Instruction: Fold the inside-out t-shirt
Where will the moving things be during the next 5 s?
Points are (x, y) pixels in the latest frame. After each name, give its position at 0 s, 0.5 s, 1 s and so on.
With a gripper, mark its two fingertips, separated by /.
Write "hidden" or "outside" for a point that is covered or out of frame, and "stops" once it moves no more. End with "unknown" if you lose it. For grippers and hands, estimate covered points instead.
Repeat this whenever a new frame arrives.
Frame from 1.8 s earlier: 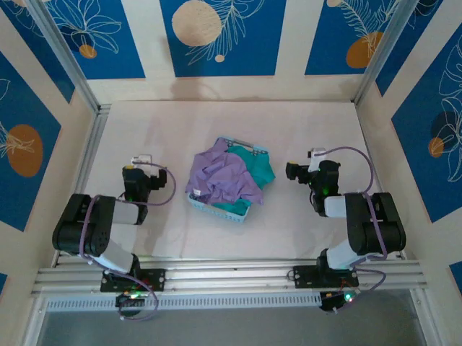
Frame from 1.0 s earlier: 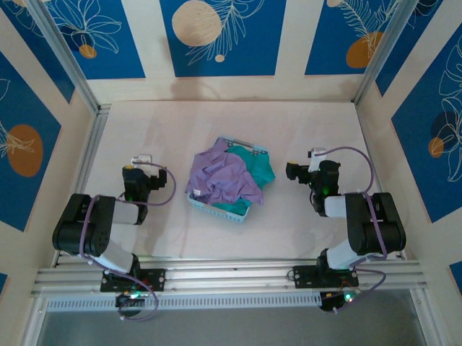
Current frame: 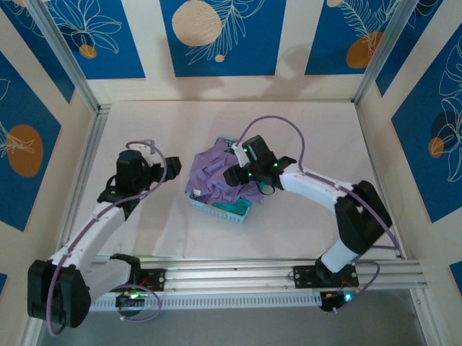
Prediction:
purple t-shirt: (220, 177) (220, 171) (217, 162) (206, 151) (187, 146) (171, 144) (159, 143) (135, 142) (153, 148) (171, 154) (183, 156)
light blue basket: (229, 180) (229, 180) (229, 180) (229, 180) (229, 180) (239, 178) (279, 166) (305, 155) (322, 149) (340, 143) (351, 139)
teal garment: (243, 178) (242, 179) (241, 180) (241, 179) (239, 179) (245, 176) (281, 162) (308, 152) (325, 145) (342, 139) (352, 135)
robot's left gripper: (154, 163)/(177, 160) (185, 167)/(204, 172) (214, 153)/(216, 153) (197, 141)/(198, 141) (148, 100)/(149, 100) (138, 106)/(139, 106) (96, 86)/(97, 86) (142, 102)/(142, 101) (149, 109)/(150, 109) (157, 114)/(158, 114) (170, 114)/(171, 114)
robot's right gripper: (227, 175)/(240, 169) (223, 157)/(223, 156) (224, 147)/(228, 146) (242, 155)/(255, 151) (253, 181)/(271, 180) (254, 182)/(263, 182) (319, 153)/(326, 154) (282, 147)/(302, 145) (282, 155)/(289, 154) (316, 145)/(320, 144) (284, 125)/(302, 119)

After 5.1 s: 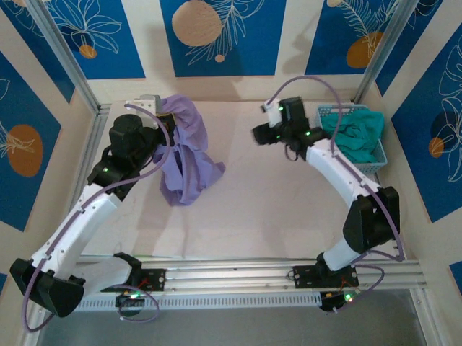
purple t-shirt: (183, 155) (178, 151) (177, 151) (190, 151) (216, 123) (207, 161) (212, 160) (212, 158) (212, 156) (213, 155) (218, 154)
robot's left gripper: (169, 114)/(170, 114) (160, 113)/(160, 113) (157, 116)/(158, 116) (159, 116)/(160, 116) (135, 100)/(136, 100) (144, 85)/(145, 85) (164, 131)/(190, 134) (176, 189)/(193, 191) (210, 205)/(223, 210) (222, 205)/(222, 206) (216, 145)/(216, 145)
robot's right gripper: (258, 131)/(276, 123) (207, 174)/(219, 172) (206, 163)/(206, 163) (236, 148)/(236, 147) (296, 100)/(296, 100) (273, 111)/(273, 111) (265, 143)/(265, 144) (273, 141)/(280, 142) (274, 162)/(285, 163) (278, 159)/(288, 160) (276, 157)/(288, 159)

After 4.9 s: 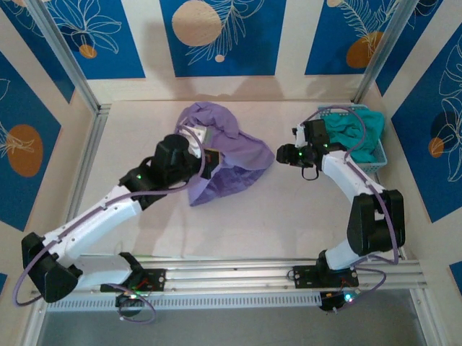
purple t-shirt: (219, 154) (217, 155) (215, 156) (216, 154) (223, 143) (228, 145) (215, 94) (209, 107) (213, 160) stops
robot's left gripper: (218, 154)/(218, 154) (204, 129)/(204, 129) (199, 126)/(199, 126) (192, 123)/(192, 123) (134, 89)/(134, 89) (131, 108)/(131, 108) (99, 4)/(99, 4) (143, 144)/(143, 144) (158, 217)/(168, 214) (203, 188)/(226, 200) (235, 194)/(244, 201)
robot's right gripper: (279, 156)/(291, 158) (267, 172)/(281, 173) (251, 182)/(264, 182) (257, 177)/(257, 177) (312, 111)/(313, 111) (315, 117)/(315, 117) (330, 14)/(331, 14) (302, 116)/(302, 116) (295, 178)/(295, 178) (291, 162)/(292, 162) (294, 162)/(294, 162)

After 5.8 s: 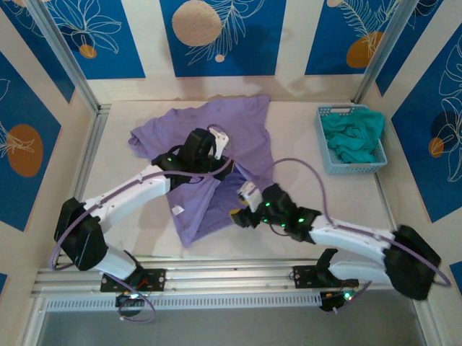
purple t-shirt: (209, 161) (217, 167) (219, 168) (216, 166) (215, 166) (220, 172) (224, 177) (228, 182) (227, 177) (222, 163) (225, 180)
robot's left gripper: (231, 165)/(232, 165) (235, 156)/(236, 156) (259, 159)/(260, 159) (253, 135)/(253, 135) (210, 94)/(210, 94) (178, 126)/(178, 126) (160, 141)/(160, 141) (180, 158)/(197, 158) (214, 165)/(214, 165) (188, 175)/(197, 173) (208, 176)/(224, 179)
robot's right gripper: (232, 210)/(241, 199) (218, 190)/(227, 181) (216, 177)/(230, 168) (218, 176)/(236, 169) (231, 173)/(231, 173) (233, 152)/(233, 152) (230, 139)/(230, 138) (233, 147)/(233, 147) (241, 136)/(241, 136) (250, 143)/(250, 143) (253, 186)/(254, 186)

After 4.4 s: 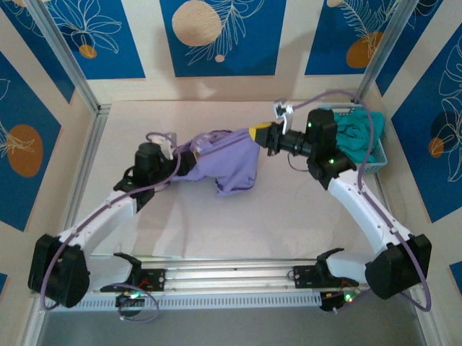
purple t-shirt: (221, 159) (226, 179) (222, 185) (224, 180) (233, 182) (234, 189) (233, 189) (227, 184) (217, 184) (206, 184) (205, 184)
robot's left gripper: (190, 157)/(195, 156) (200, 182)/(216, 183) (232, 169)/(246, 175) (237, 154)/(237, 154) (185, 172)/(187, 172) (189, 185)/(206, 190) (208, 180)/(213, 182) (189, 149)/(189, 149) (177, 112)/(177, 112) (192, 132)/(192, 132) (188, 130)/(188, 130)
robot's right gripper: (250, 129)/(251, 128) (251, 187)/(252, 186) (263, 192)/(263, 191) (279, 173)/(279, 173) (271, 171)/(271, 171) (266, 201)/(266, 201) (268, 199)/(268, 199) (276, 183)/(277, 183) (268, 186)/(276, 184) (216, 193)/(226, 181) (218, 165)/(218, 165)

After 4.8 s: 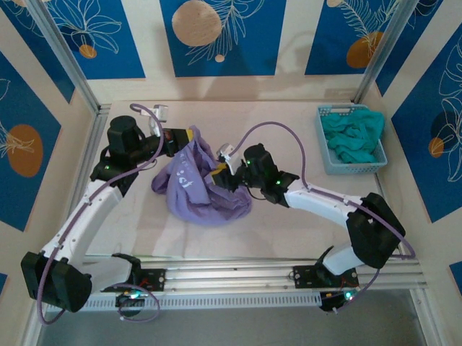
purple t-shirt: (199, 185) (213, 183) (227, 182) (230, 182) (230, 182) (229, 182) (225, 179) (238, 177) (236, 190) stops
robot's left gripper: (192, 132)/(192, 132) (193, 116)/(193, 116) (174, 141)/(184, 140) (203, 159)/(216, 169) (222, 161)/(222, 161) (221, 155)/(221, 155) (210, 145)/(210, 145) (199, 131)/(199, 131) (207, 143)/(207, 143) (207, 143)/(207, 143) (195, 139)/(195, 139)
robot's right gripper: (211, 174)/(214, 170) (253, 113)/(253, 113) (229, 142)/(230, 141) (232, 142)/(232, 142) (243, 126)/(250, 124) (233, 187)/(246, 178) (248, 165)/(249, 165) (261, 148)/(262, 147) (246, 178)/(257, 171) (227, 181)/(233, 175) (229, 164)/(229, 164)

